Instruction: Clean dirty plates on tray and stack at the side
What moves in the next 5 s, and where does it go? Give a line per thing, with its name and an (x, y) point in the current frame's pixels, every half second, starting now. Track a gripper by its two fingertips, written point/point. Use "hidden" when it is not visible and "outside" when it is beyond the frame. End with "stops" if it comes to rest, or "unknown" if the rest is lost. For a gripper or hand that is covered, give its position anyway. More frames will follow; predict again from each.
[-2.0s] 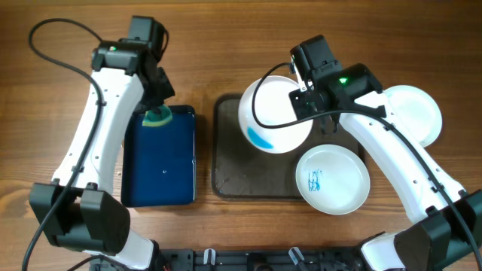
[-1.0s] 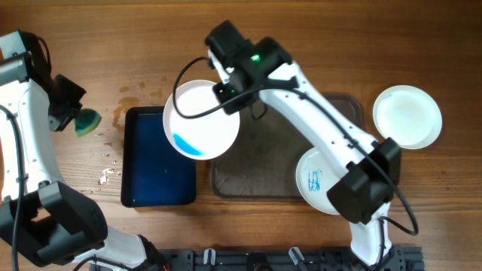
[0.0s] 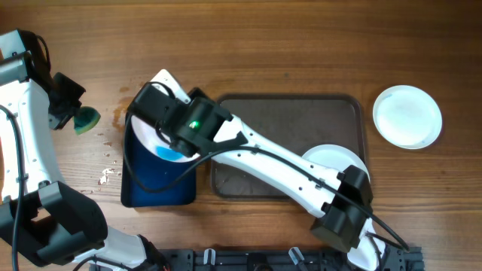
green and yellow sponge: (86, 119) (86, 119) (77, 122) (65, 128) (64, 128) (64, 129) (64, 129) (64, 129) (64, 129) (64, 129) (74, 124)
pinkish white plate: (166, 128) (141, 102) (148, 94) (150, 87) (146, 85) (144, 82) (144, 81) (144, 80) (160, 84) (230, 102) (301, 95)
robot's left gripper: (73, 111)/(73, 111) (73, 111)/(73, 110) (67, 112)/(67, 112) (49, 123)/(49, 122) stops
robot's right gripper: (191, 104)/(191, 104) (166, 86)/(167, 86) (164, 78)/(164, 78) (165, 64)/(165, 64) (151, 65)/(151, 64) (142, 60)/(142, 60) (141, 60)/(141, 60) (141, 60)/(141, 60) (163, 50)/(163, 50) (238, 82)/(238, 82) (317, 66)/(317, 66)

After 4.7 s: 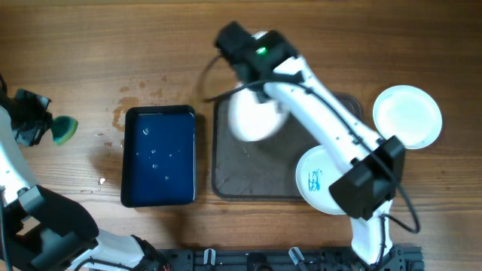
green and yellow sponge: (64, 129) (81, 120) (96, 113) (109, 105) (109, 105) (109, 105) (109, 105) (139, 125) (176, 154) (181, 161) (181, 161)
pinkish white plate: (258, 110) (330, 85) (381, 87) (410, 121) (402, 112) (397, 107) stops
white plate: (407, 117) (407, 117) (407, 117) (407, 117) (401, 111) (397, 107) hidden hidden hidden hidden hidden
robot's left gripper: (50, 123)/(50, 123) (52, 123)/(52, 123) (93, 99)/(93, 99) (99, 97)/(99, 96) (99, 96)/(99, 96) (99, 96)/(99, 96) (98, 95)/(98, 95) (129, 116)/(129, 116) (180, 147)/(180, 147) (179, 155)/(180, 155) (180, 154)/(180, 154)
robot's right gripper: (294, 82)/(294, 82) (347, 64)/(347, 64) (460, 102)/(461, 102) (440, 143)/(440, 143) (425, 137)/(428, 142) (410, 103)/(423, 114) (365, 97)/(392, 112) (348, 119)/(384, 138) (341, 119)/(379, 137) stops

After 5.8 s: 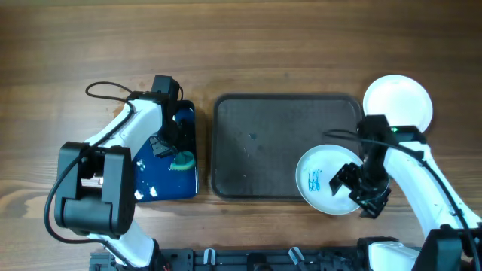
green and yellow sponge: (182, 157) (182, 157) (182, 157) (182, 157) (182, 157) (182, 157) (181, 150) (179, 140) (157, 132) (130, 107) hidden
pale bluish white plate: (333, 179) (333, 179) (330, 176) (330, 148) (323, 138) (315, 128) (303, 127) (288, 133) (281, 135) stops
robot's left gripper: (181, 150)/(181, 150) (181, 149)/(181, 149) (181, 149)/(181, 149) (181, 149)/(181, 149) (181, 149)/(181, 149) (181, 149)/(181, 149) (182, 149)/(182, 149) (182, 146)/(182, 146) (150, 127)/(150, 127) (133, 122)/(134, 122) (167, 127)/(167, 127)
robot's right gripper: (335, 195)/(359, 214) (339, 198)/(358, 217) (348, 189)/(359, 201) (354, 177)/(354, 177) (343, 160)/(351, 165) (352, 138)/(353, 138) (321, 139)/(322, 139) (317, 144)/(317, 144) (313, 142)/(313, 142) stops

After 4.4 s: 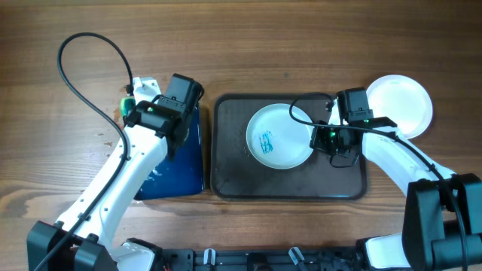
green and yellow sponge: (130, 107) hidden (218, 124) (266, 143) (258, 141) (241, 138) (263, 147) (270, 148) (271, 147) (265, 146) (234, 141)
pale bluish white plate: (281, 135) (281, 135) (279, 138) (264, 139) (258, 134) (255, 135) (256, 138) stops
robot's left gripper: (134, 122)/(134, 122) (157, 127)/(158, 127) (218, 122)/(218, 122) (267, 138)/(267, 138) (262, 143)/(262, 143) (230, 132)/(230, 132) (276, 153)/(277, 153) (231, 131)/(231, 131) (265, 154)/(266, 154) (268, 138)/(268, 138) (235, 133)/(236, 133)
robot's right gripper: (313, 142)/(313, 143) (313, 143)/(313, 143) (312, 145)/(312, 145) (294, 147)/(294, 147) (287, 144)/(287, 144) (286, 146)/(286, 146) (288, 148)/(288, 149) (287, 149)/(288, 149) stops

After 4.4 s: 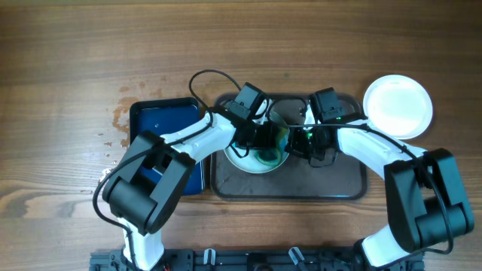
green and yellow sponge: (271, 147) (240, 142) (209, 137) (180, 138) (168, 158) (163, 156) stops
pale bluish white plate: (257, 140) (256, 141) (255, 142) (255, 143) (255, 143) (259, 144) (282, 132) (295, 122) (296, 114) stops
robot's left gripper: (272, 142)/(273, 142) (237, 131)/(237, 131) (228, 135)/(228, 135) (167, 120)/(167, 120) (156, 154)/(169, 149) (137, 131)/(173, 115) (128, 119)/(166, 100) stops
robot's right gripper: (288, 151)/(288, 152) (288, 152)/(288, 152) (287, 153)/(287, 153) (287, 153)/(287, 153) (287, 153)/(287, 153) (288, 153)/(288, 153) (317, 134)/(318, 134) (330, 119)/(331, 119) (332, 109)/(332, 109) stops

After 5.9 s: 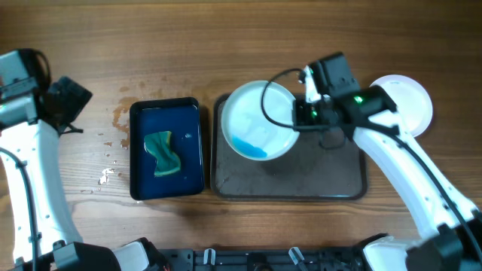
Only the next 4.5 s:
pale bluish white plate: (261, 120) (200, 105) (181, 108) (162, 112) (165, 116) (169, 114) (169, 115) (175, 110) (179, 124) (238, 94)
robot's left gripper: (51, 132)/(78, 98) (44, 135)/(67, 98) (24, 145)/(44, 106) (20, 148)/(38, 108) stops
robot's right gripper: (296, 116)/(296, 116) (232, 92)/(233, 91) (214, 98)/(214, 98) (182, 89)/(182, 89) (166, 96)/(166, 96) (167, 94)/(167, 94) (167, 91)/(167, 91) (173, 92)/(173, 92) (192, 97)/(192, 97) (253, 77)/(254, 77)

